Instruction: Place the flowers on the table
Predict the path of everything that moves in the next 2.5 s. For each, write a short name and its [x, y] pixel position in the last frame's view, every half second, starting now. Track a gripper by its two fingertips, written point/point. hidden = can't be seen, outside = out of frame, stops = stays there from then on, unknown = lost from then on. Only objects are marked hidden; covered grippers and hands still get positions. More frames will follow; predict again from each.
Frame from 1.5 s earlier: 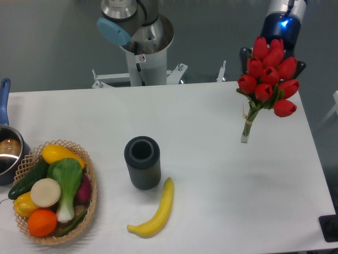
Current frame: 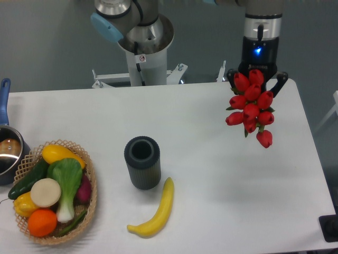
red tulip bouquet: [252, 106] [250, 120] [239, 145] [227, 172] [219, 184] [217, 187]
gripper: [261, 110]/[246, 109] [263, 116]/[249, 114] [248, 140]/[235, 137] [237, 172]/[225, 167] [238, 180]/[220, 173] [250, 174]/[221, 164]

